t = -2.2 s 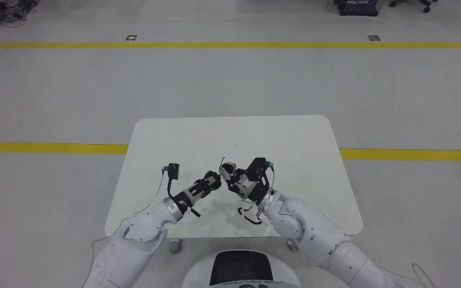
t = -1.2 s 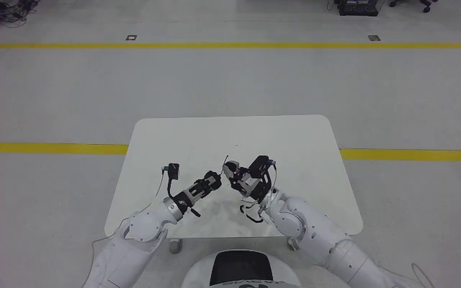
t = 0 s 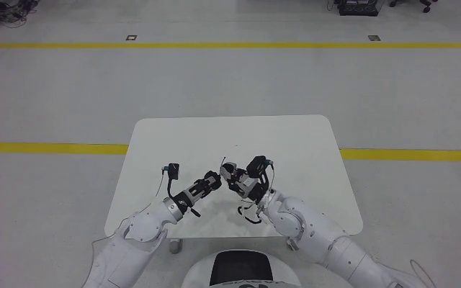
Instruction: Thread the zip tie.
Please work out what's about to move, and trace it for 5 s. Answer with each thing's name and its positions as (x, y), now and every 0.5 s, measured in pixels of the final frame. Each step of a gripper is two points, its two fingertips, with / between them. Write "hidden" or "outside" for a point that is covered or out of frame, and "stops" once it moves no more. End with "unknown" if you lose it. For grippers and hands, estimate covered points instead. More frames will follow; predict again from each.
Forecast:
robot's left gripper: (218, 175)/(218, 175) (218, 175)/(218, 175) (218, 175)/(218, 175) (218, 175)/(218, 175) (217, 177)/(217, 177) (216, 178)/(216, 177) (218, 179)/(218, 179) (217, 178)/(217, 177) (224, 175)/(224, 174) (224, 169)/(223, 169) (225, 168)/(225, 168)
robot's right gripper: (219, 167)/(220, 167) (223, 166)/(223, 166) (221, 167)/(221, 167) (223, 177)/(244, 157) (226, 172)/(243, 160) (239, 160)/(243, 164) (250, 171)/(240, 182) (263, 163)/(243, 184) (256, 160)/(234, 187) (257, 159)/(232, 187) (242, 162)/(225, 183)

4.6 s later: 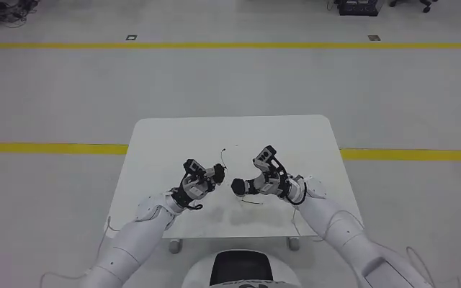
black zip tie: (223, 160) (223, 161) (223, 162) (223, 163) (226, 165) (225, 168) (227, 168) (228, 168) stops
robot's right gripper: (256, 159)/(231, 188) (240, 162)/(225, 181) (235, 164)/(224, 178) (233, 167)/(227, 175) (230, 170)/(230, 170) (232, 169)/(232, 169) (234, 167)/(234, 168) (236, 166)/(236, 167) (238, 165)/(237, 166) stops

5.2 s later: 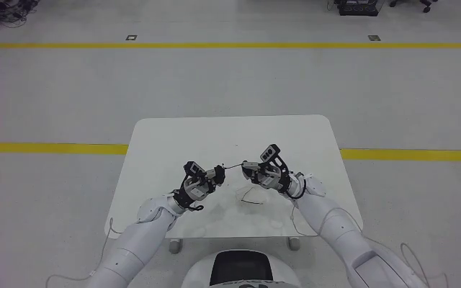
black zip tie: (231, 166) (233, 166) (234, 166) (235, 165) (236, 164) (237, 164) (238, 168) (238, 169) (233, 165) (228, 160) (223, 156)
robot's left gripper: (223, 169)/(223, 169) (223, 169)/(223, 169) (223, 169)/(223, 169) (223, 169)/(223, 169) (223, 169)/(223, 169) (223, 169)/(223, 169) (223, 169)/(223, 169) (223, 169)/(223, 169) (221, 167)/(221, 167) (217, 164)/(217, 164) (211, 157)/(211, 156)
robot's right gripper: (241, 164)/(241, 164) (244, 163)/(243, 163) (246, 161)/(246, 161) (247, 160)/(246, 160) (248, 159)/(248, 160) (250, 159)/(250, 159) (254, 158)/(254, 158) (263, 156)/(261, 158) (283, 144)/(261, 164) (282, 144)/(266, 162) (285, 143)/(272, 159)

